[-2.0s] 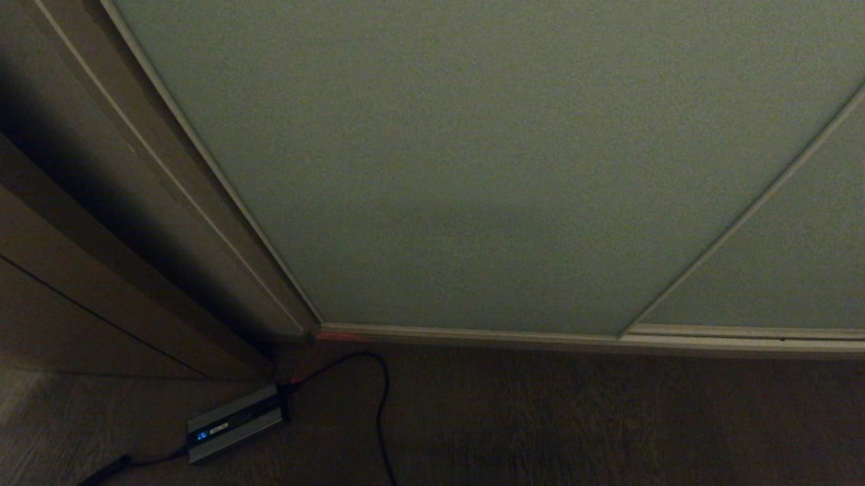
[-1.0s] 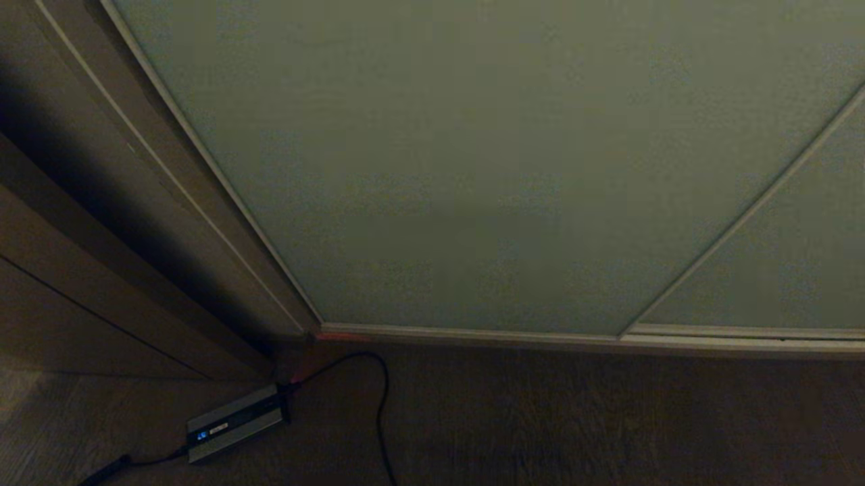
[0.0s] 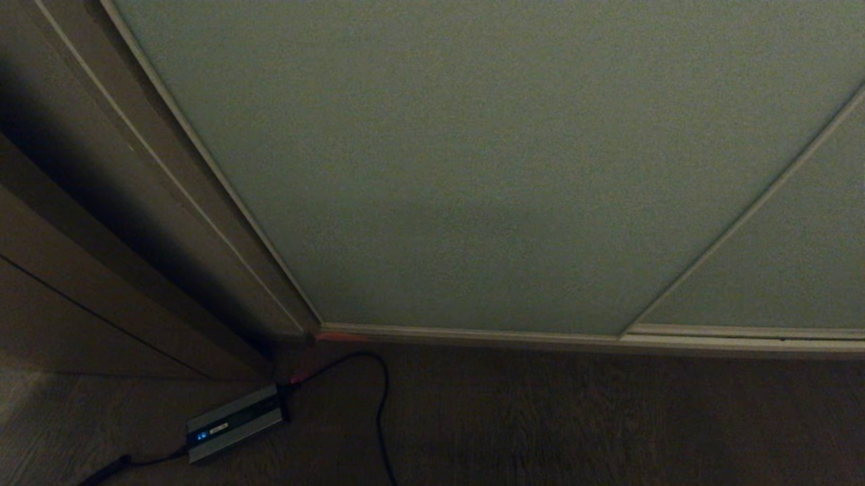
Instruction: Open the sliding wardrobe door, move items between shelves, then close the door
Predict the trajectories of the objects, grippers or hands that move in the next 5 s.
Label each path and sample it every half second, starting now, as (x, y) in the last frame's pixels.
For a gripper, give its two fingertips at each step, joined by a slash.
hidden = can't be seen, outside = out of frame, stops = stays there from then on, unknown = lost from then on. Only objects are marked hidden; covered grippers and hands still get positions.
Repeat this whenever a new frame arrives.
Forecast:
pale green sliding wardrobe door: (492, 142) (492, 142) (492, 142) (492, 142) (492, 142) (492, 142) (492, 142) (492, 142) (492, 142) (498, 142) (522, 144)

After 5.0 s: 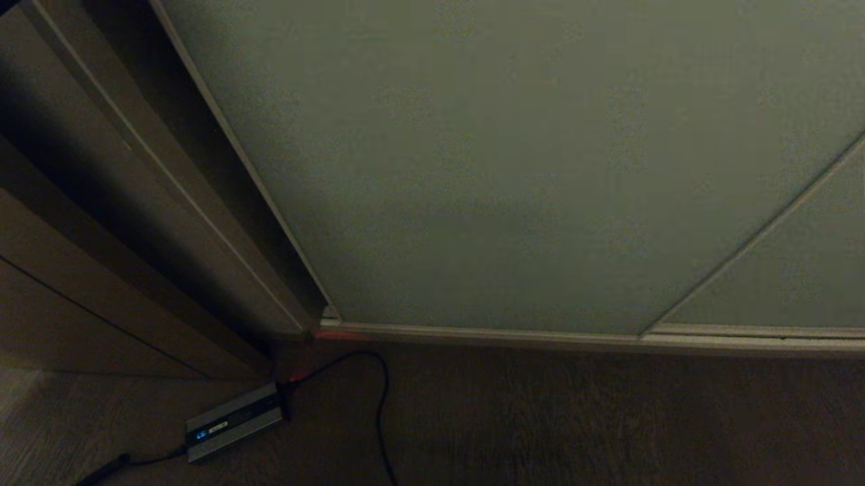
pale green sliding wardrobe door: (522, 144) (552, 149) (575, 153) (593, 156) (609, 159) (630, 165) (660, 172) (692, 182) (718, 192) (741, 203) (758, 215)
robot's left gripper: outside outside outside outside outside (403, 28)/(404, 29) (475, 62)/(476, 62) (542, 78)/(543, 78) (434, 29)/(435, 29) (198, 112)/(199, 112) (11, 380)/(13, 380)

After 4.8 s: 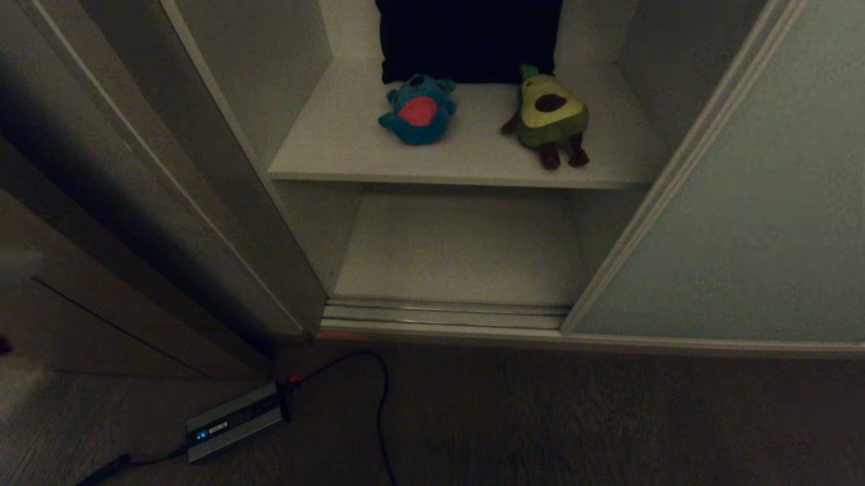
pale green sliding wardrobe door: (753, 211) (767, 221) (773, 231) (779, 240) stops
robot's left gripper: (38, 253)/(40, 253) (35, 483)/(37, 483) outside outside outside stops

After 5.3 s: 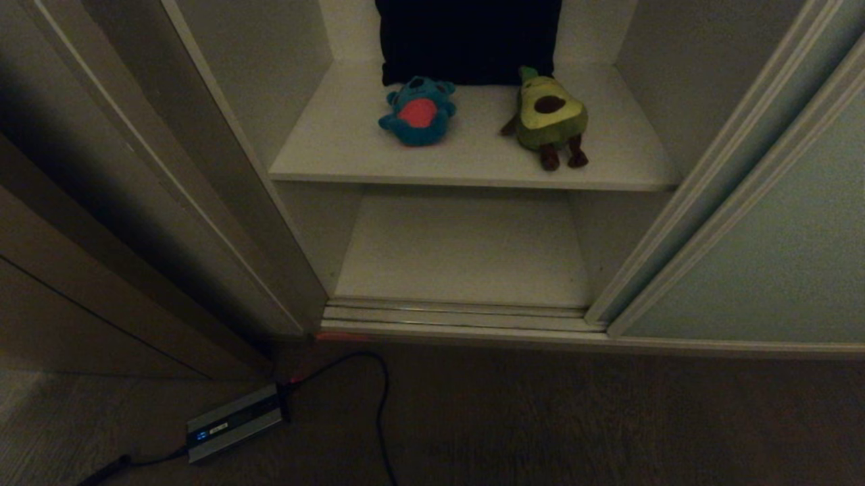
pale green sliding wardrobe door: (780, 243) (780, 243) (780, 246) (781, 259) (783, 279) stops
blue plush toy with pink belly: (419, 111) (419, 111) (419, 112) (419, 118) (419, 128) stops
robot's left gripper: outside outside outside outside outside outside outside (212, 62)/(215, 62) (338, 114)/(380, 111) (364, 154)/(416, 148) (374, 150)/(427, 142)

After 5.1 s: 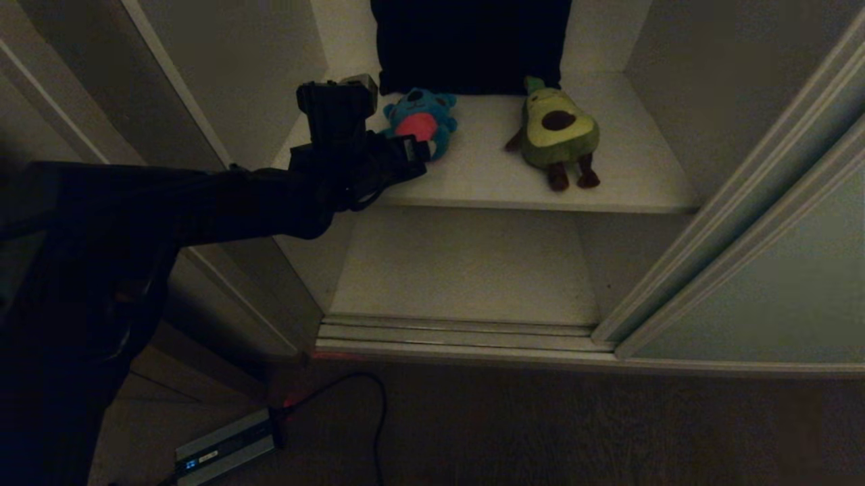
pale green sliding wardrobe door: (783, 279) (783, 279) (783, 279) (783, 279) (783, 279) (783, 279) (783, 279) (783, 283) (783, 294) (784, 305) (784, 305)
robot's left gripper: (376, 149)/(429, 142) (388, 147)/(438, 146) (411, 152)/(419, 152) (410, 132)/(411, 132) (400, 111)/(401, 111) (382, 116)/(418, 118) (373, 121)/(425, 124) (372, 129)/(430, 133) (370, 128)/(430, 132) (374, 149)/(432, 144) (378, 160)/(434, 152)

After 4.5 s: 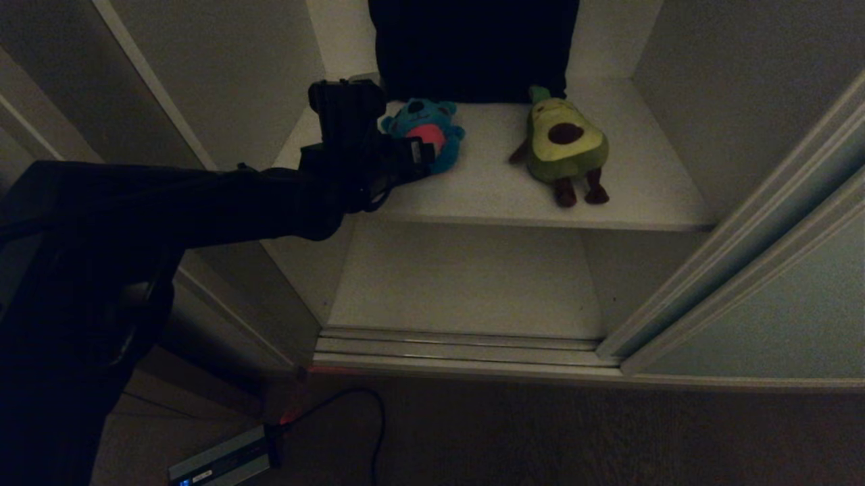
blue plush toy with pink belly: (424, 136) (426, 136) (428, 135) (430, 135) (435, 135) (436, 116) (409, 91) (324, 130) (202, 211) (104, 302) (22, 399)
robot's left gripper: (373, 147)/(432, 142) (376, 161)/(433, 153) (394, 157)/(448, 147) (411, 161)/(446, 155) (430, 156)/(431, 156) (431, 136)/(432, 136) (406, 103)/(407, 103) (327, 136)/(328, 135) (199, 248)/(201, 248) (13, 349)/(15, 349) outside

